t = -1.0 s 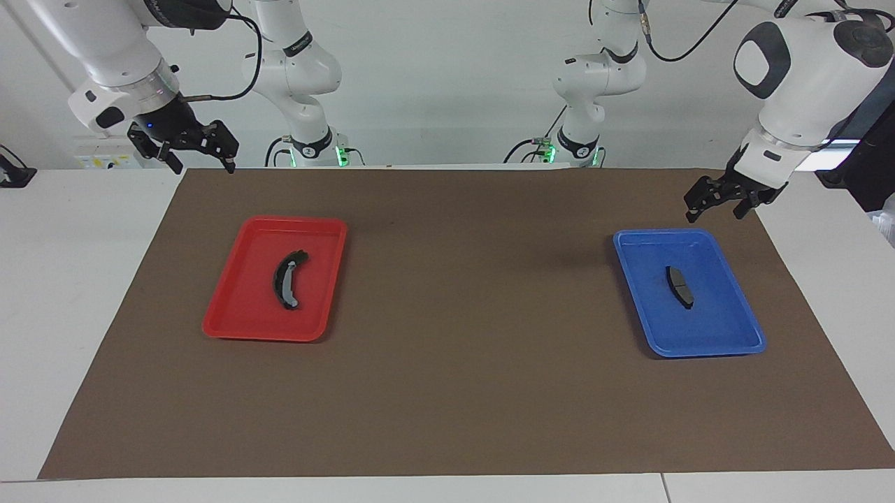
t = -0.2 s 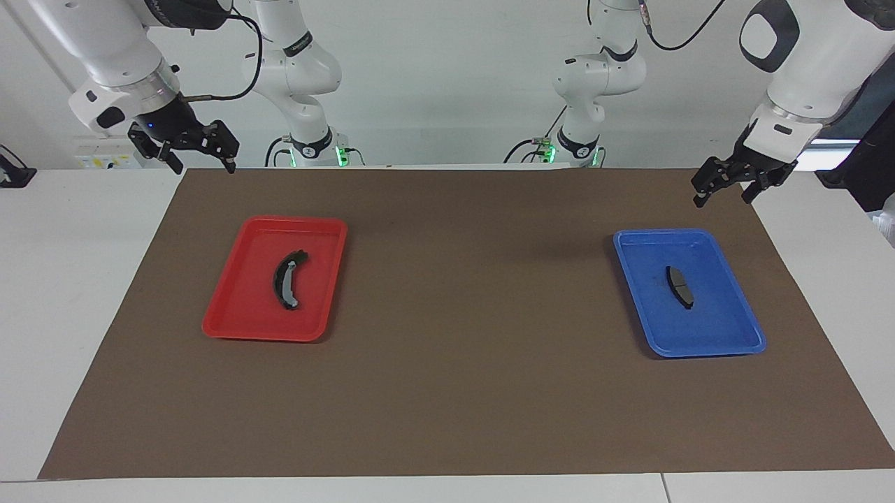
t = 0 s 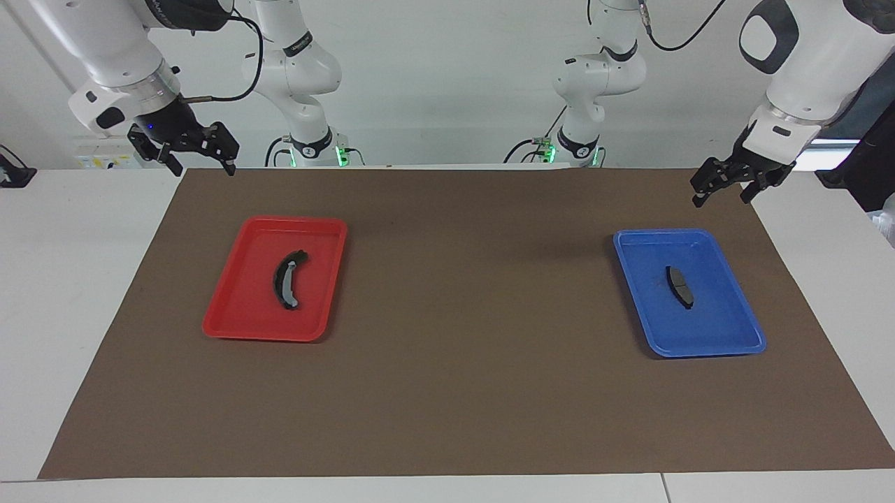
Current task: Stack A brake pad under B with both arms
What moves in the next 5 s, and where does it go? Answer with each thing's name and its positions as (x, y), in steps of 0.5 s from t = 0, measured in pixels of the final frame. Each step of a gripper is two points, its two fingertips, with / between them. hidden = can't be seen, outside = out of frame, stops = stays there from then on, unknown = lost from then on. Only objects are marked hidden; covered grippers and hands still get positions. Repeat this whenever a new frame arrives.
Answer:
curved black and grey brake shoe: (288, 279) (288, 279) (288, 279) (288, 279) (288, 279) (288, 279) (286, 278) (284, 272) (334, 270) (337, 271) (355, 267)
small dark brake pad: (680, 286) (680, 286) (680, 286) (680, 286) (681, 286) (672, 283) (592, 281) (505, 276) (480, 287) stops
robot's left gripper: (703, 202)/(747, 198) (694, 235)/(737, 232) (681, 273)/(720, 273) (667, 284)/(701, 284) (673, 287)/(688, 287) (674, 279)/(690, 279) (583, 278)/(599, 278) (493, 272)/(509, 272) (468, 286)/(484, 286) (466, 289)/(492, 288) (497, 292)/(535, 290)
robot's right gripper: (180, 171)/(229, 171) (235, 226)/(280, 224) (263, 276)/(301, 275) (269, 280)/(298, 279) (272, 279)/(298, 278) (275, 279)/(293, 279) (273, 278)/(290, 277) (271, 268)/(290, 266) (322, 264)/(341, 263) (324, 264)/(343, 264) (339, 262)/(358, 260)

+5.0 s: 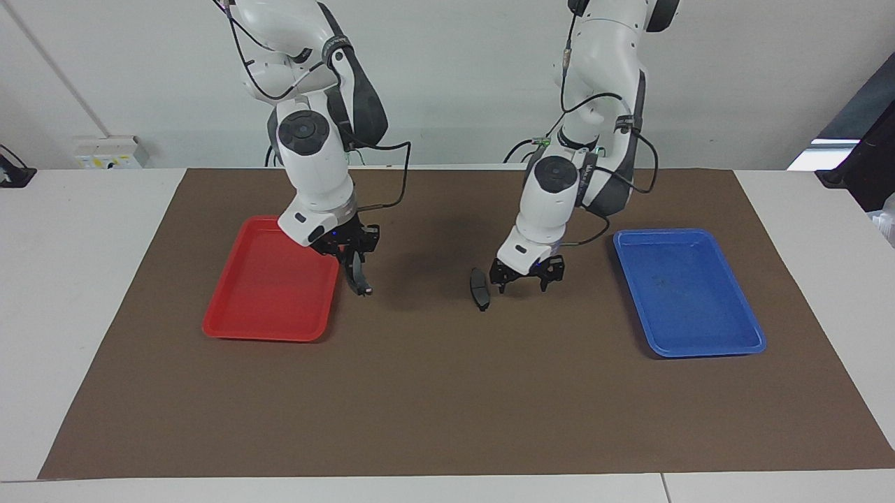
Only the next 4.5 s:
curved black and grey brake shoe: (357, 267) (443, 263) (475, 278) (479, 283) stops
robot's left gripper: (503, 292)/(541, 290) (613, 277)/(654, 273) (689, 221)/(734, 219) (700, 202)/(746, 200) stops
robot's right gripper: (342, 261)/(361, 260) (426, 259)/(445, 256) (460, 280)/(477, 277) (463, 286)/(480, 283) (464, 288)/(480, 285) (457, 287)/(486, 281) (337, 263)/(383, 261) (208, 208)/(258, 205) (175, 175)/(224, 174) (175, 171)/(224, 170)

